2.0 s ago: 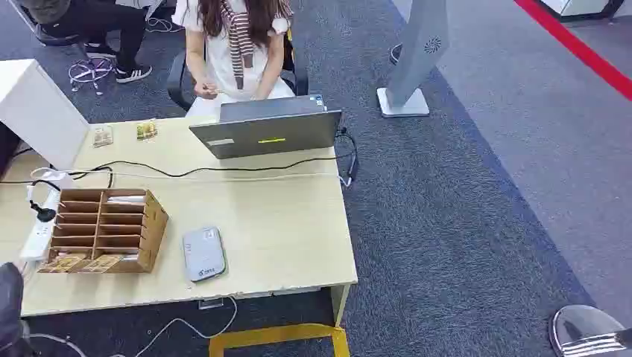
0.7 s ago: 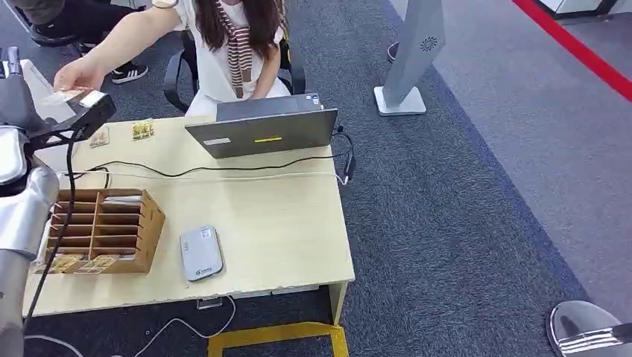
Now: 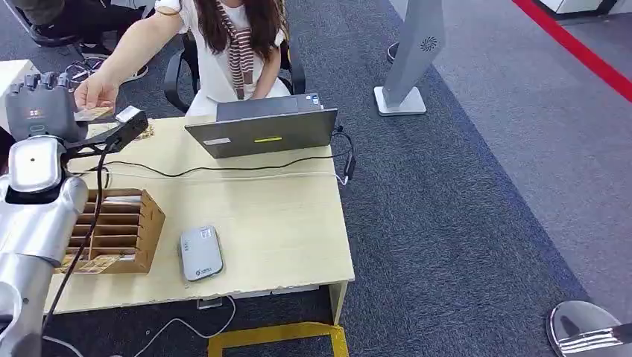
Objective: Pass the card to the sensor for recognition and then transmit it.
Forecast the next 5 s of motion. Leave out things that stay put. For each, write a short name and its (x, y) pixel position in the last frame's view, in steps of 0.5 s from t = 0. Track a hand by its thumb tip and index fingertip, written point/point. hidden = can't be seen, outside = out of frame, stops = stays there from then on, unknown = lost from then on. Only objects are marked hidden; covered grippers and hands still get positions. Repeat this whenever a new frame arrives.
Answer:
yellow printed card: (91, 114) (92, 101) (128, 137) (165, 174) (190, 205) (202, 231) (206, 237) (201, 219) (194, 196) (147, 136) (81, 72)
grey robot hand: (81, 120)/(65, 75) (81, 105)/(72, 87) (117, 140)/(111, 125) (154, 176)/(150, 164) (179, 206)/(177, 195) (193, 234)/(191, 223) (197, 240)/(196, 229) (191, 221)/(189, 210) (184, 197)/(180, 185) (134, 140)/(127, 125) (68, 75)/(57, 56)
human hand on the left: (90, 107)/(80, 109) (103, 106)/(100, 117) (152, 104)/(149, 114) (201, 102)/(198, 110) (228, 100)/(226, 107) (227, 100)/(225, 106) (233, 100)/(230, 106) (219, 86)/(221, 96) (200, 69)/(208, 82) (135, 72)/(152, 107) (95, 64)/(101, 85)

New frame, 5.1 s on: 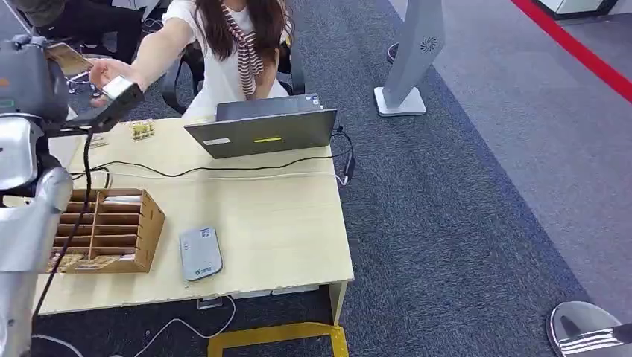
yellow printed card: (67, 59) (33, 66) (108, 105) (136, 127) (136, 132) stops
grey robot hand: (54, 62)/(42, 41) (24, 71)/(14, 52) (36, 97)/(4, 30) (106, 172)/(71, 106) (120, 250)/(102, 197) (101, 283)/(91, 230) (87, 291)/(76, 237) (79, 290)/(66, 236) (82, 284)/(68, 230) (84, 277)/(70, 223) (89, 277)/(76, 223)
human hand on the left: (88, 61)/(91, 78) (44, 72)/(37, 88) (105, 97)/(95, 107) (127, 116)/(118, 118) (176, 106)/(168, 109) (224, 101)/(222, 107) stops

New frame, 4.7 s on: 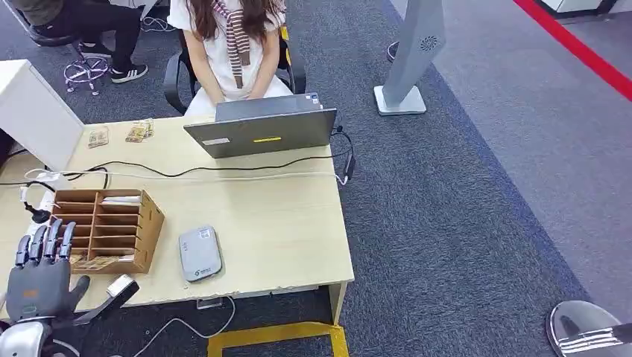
yellow printed card: (100, 263) (100, 263) (100, 263) (102, 262) (104, 262) (101, 244) (96, 226) (73, 208) (66, 136) (70, 98) (74, 92)
grey robot hand: (86, 276)/(72, 223) (92, 278)/(79, 224) (98, 280)/(87, 226) (95, 275)/(88, 238) (93, 270)/(89, 250) (86, 250)/(83, 238) (79, 231)/(76, 219) (70, 212)/(68, 201) (60, 139)/(56, 122) (60, 102)/(53, 83) (75, 122)/(37, 53)
human hand on the left: (224, 101)/(222, 107) (224, 101)/(222, 107) (224, 101)/(222, 107) (224, 101)/(222, 107) (224, 101)/(222, 107) (224, 101)/(222, 107) (227, 99)/(225, 107) (175, 82)/(188, 103) (88, 74)/(102, 104) (77, 94)/(72, 111) (67, 88)/(65, 101)
bystander's hand: outside outside outside outside outside outside (107, 6)/(104, 12) (102, 30)/(97, 35) (101, 45)/(95, 51) stops

